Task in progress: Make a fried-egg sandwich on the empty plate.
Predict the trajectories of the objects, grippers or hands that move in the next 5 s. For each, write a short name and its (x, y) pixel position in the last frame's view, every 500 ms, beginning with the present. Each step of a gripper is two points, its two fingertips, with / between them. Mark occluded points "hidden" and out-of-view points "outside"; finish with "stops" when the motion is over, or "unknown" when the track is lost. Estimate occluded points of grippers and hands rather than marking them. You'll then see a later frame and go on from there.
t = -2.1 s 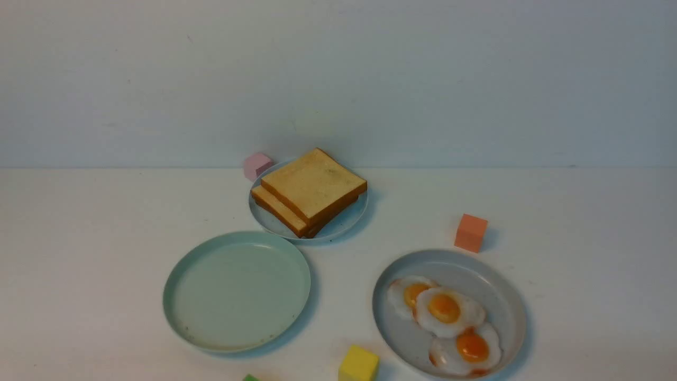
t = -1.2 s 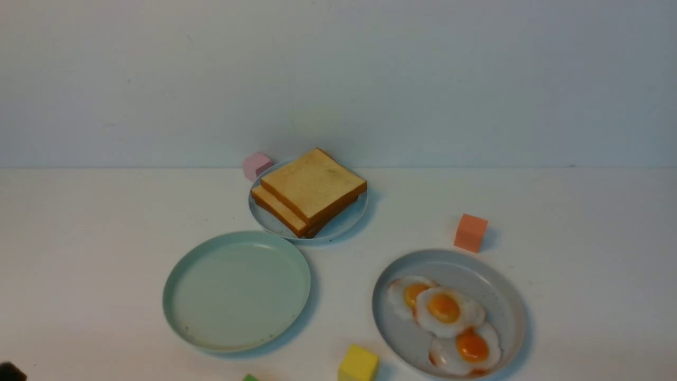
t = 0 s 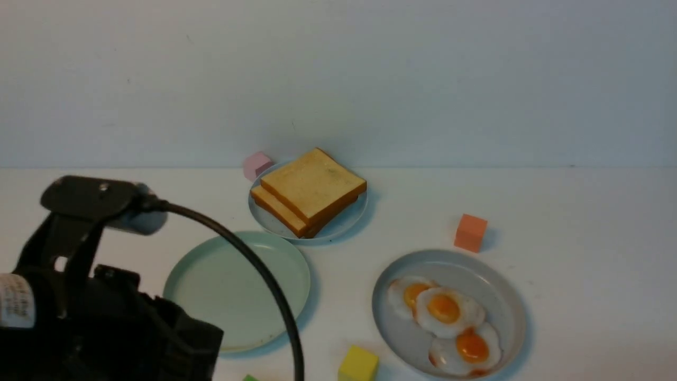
toast slice: (314, 185) (314, 185) (314, 185) (314, 185) (314, 185) (280, 188) (245, 190) (226, 258) (224, 266) (223, 273) (230, 283)
robot's left gripper: (205, 338)/(212, 341) (247, 299)/(251, 300) (303, 204)/(303, 204) (315, 190)/(336, 204) (313, 196)/(330, 211) (321, 187)/(322, 188) (256, 197)/(258, 198) (244, 267)/(245, 269) (249, 275)/(251, 277) (232, 280)/(234, 282) (240, 294)/(241, 296)

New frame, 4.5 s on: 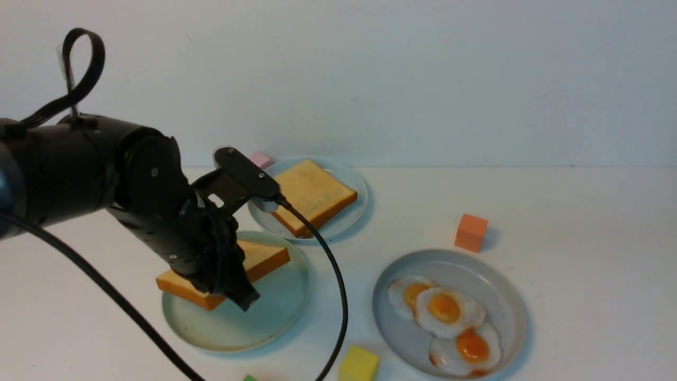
toast slice: (223, 273) (230, 283) (238, 292) stops
fried egg: (449, 311) (449, 311) (449, 311) (449, 311) (449, 311) (449, 311) (449, 306) (450, 290) (453, 260) (337, 199) (298, 220)
robot's left gripper: (232, 280)/(234, 282) (240, 294)/(241, 296) (236, 289)/(258, 314) (215, 202)/(215, 202) (101, 338)/(101, 338) (102, 339)/(102, 339) (103, 343)/(103, 343) (106, 361)/(106, 361) (99, 351)/(99, 351) (63, 284)/(63, 284) (6, 300)/(6, 300)
robot's right gripper: outside outside outside (559, 267)/(567, 260) (463, 316)/(478, 300) (424, 343)/(458, 303) (427, 337)/(450, 305) (446, 303)/(451, 296) (449, 257)/(453, 251) (336, 194)/(340, 189) (239, 264)/(243, 257)

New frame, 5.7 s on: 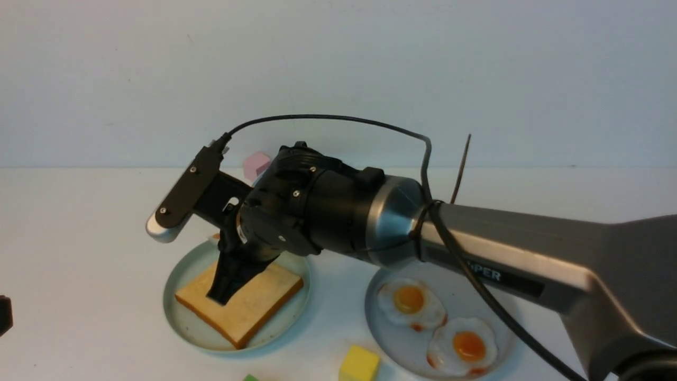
toast slice: hidden hidden hidden (305, 198) (305, 198) (305, 198) (305, 198) (305, 198) (307, 186) (304, 168) (275, 210)
fried egg: (243, 250) (245, 279) (250, 304) stops
robot's left gripper: (0, 313)/(0, 313) (1, 313)/(1, 313) (1, 314)/(2, 314) (137, 329)/(137, 329) (296, 238)/(296, 238) (321, 185)/(339, 200) (317, 207)/(334, 223) (322, 213)/(323, 214) (324, 192)/(324, 192) (324, 157)/(324, 157) (280, 194)/(280, 194)
robot's right gripper: (239, 249)/(242, 243) (237, 274)/(253, 247) (237, 304)/(266, 255) (397, 185)/(397, 185) (671, 267)/(672, 267) outside outside outside outside outside outside

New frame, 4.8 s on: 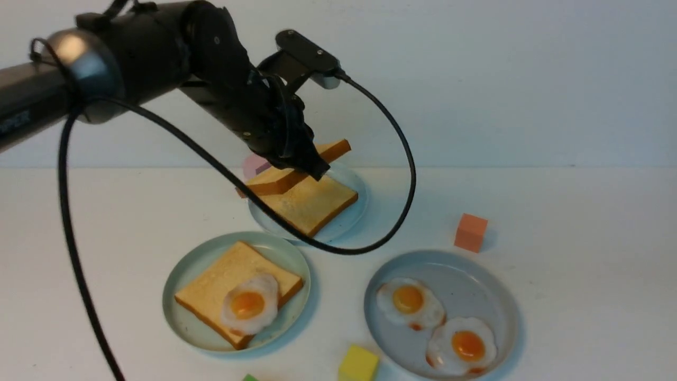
toast slice: (294, 168) (246, 272) (227, 282) (230, 285) (233, 288) stops
robot's left gripper: (306, 163)/(306, 163) (267, 269)/(267, 269) (245, 283)/(245, 283) (257, 283)/(257, 283) (253, 280)/(263, 294) (264, 230)/(276, 240) (79, 335)/(79, 335) outside outside stops

